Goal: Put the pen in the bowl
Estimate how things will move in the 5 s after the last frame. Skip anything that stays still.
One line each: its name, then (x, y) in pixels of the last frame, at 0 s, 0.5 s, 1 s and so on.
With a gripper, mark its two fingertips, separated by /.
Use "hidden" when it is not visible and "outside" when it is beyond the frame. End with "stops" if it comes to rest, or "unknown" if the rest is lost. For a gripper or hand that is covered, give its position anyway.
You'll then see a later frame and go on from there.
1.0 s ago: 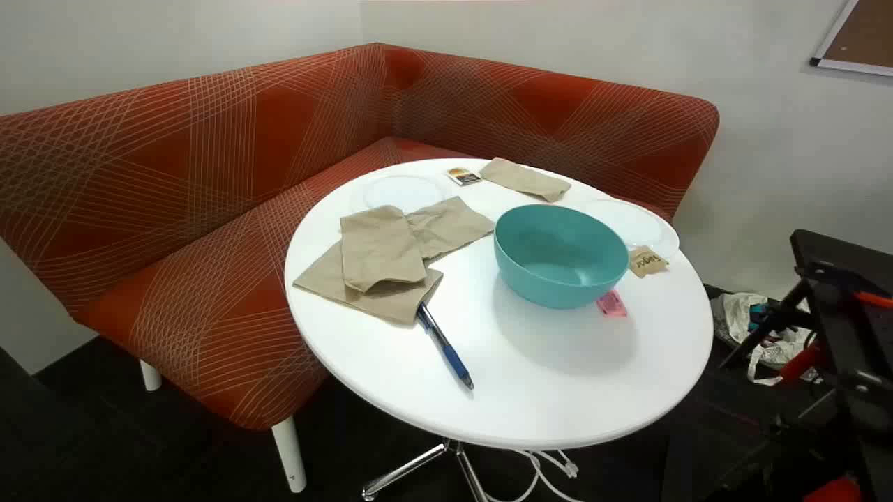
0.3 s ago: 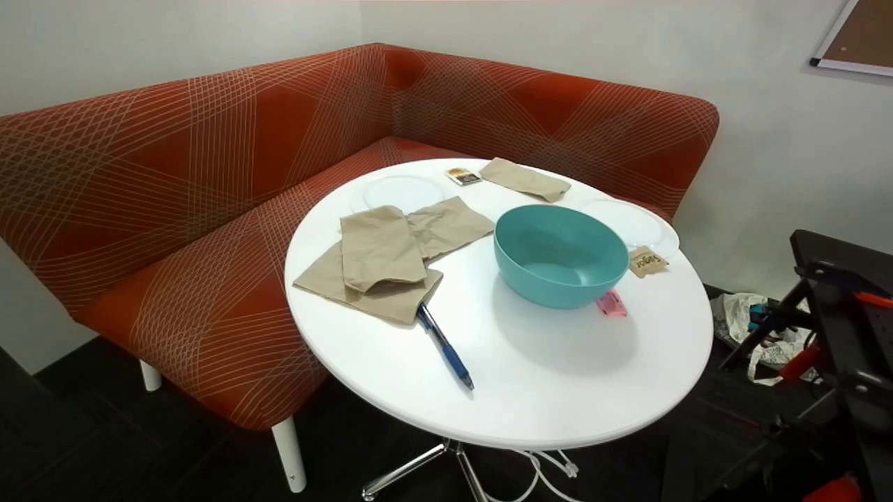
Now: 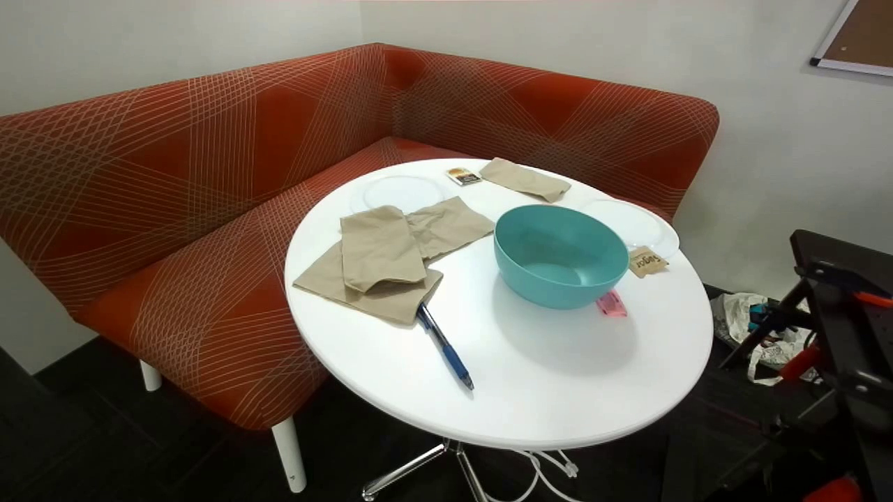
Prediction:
gripper: outside outside (666, 73)/(639, 99) (567, 179)/(513, 210) (523, 247)/(461, 288) (503, 286)/(442, 327) (493, 308)/(434, 352) (483, 306)/(424, 345) (470, 309)/(415, 342) (441, 319)/(418, 330) (431, 323)/(421, 328)

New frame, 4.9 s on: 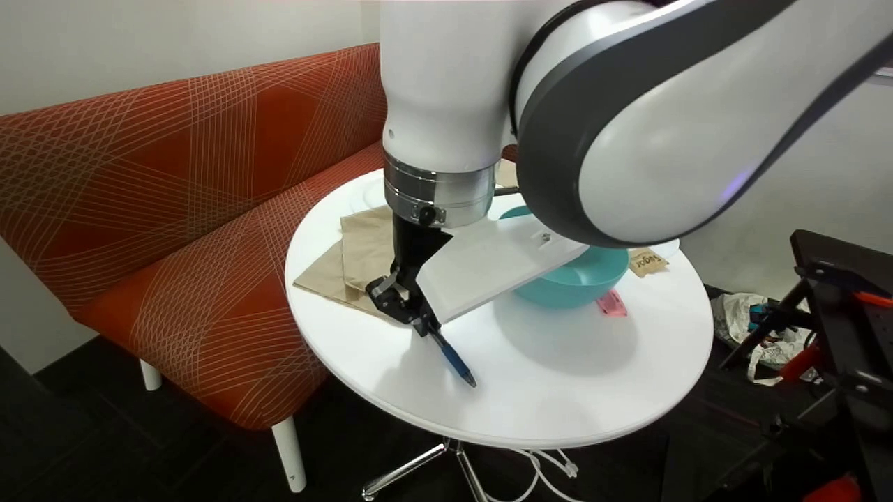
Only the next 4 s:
blue pen: (446, 344) (437, 330) (478, 296) (522, 261) (567, 226) (571, 220) (566, 231) (552, 255) (551, 255)
gripper: (432, 322)/(422, 327) (422, 306)/(411, 311) (434, 253)/(422, 256) (477, 221)/(465, 223) (553, 206)/(541, 207) (576, 194)/(565, 195) (578, 194)/(548, 195) (594, 186)/(530, 186) (594, 185)/(529, 185)

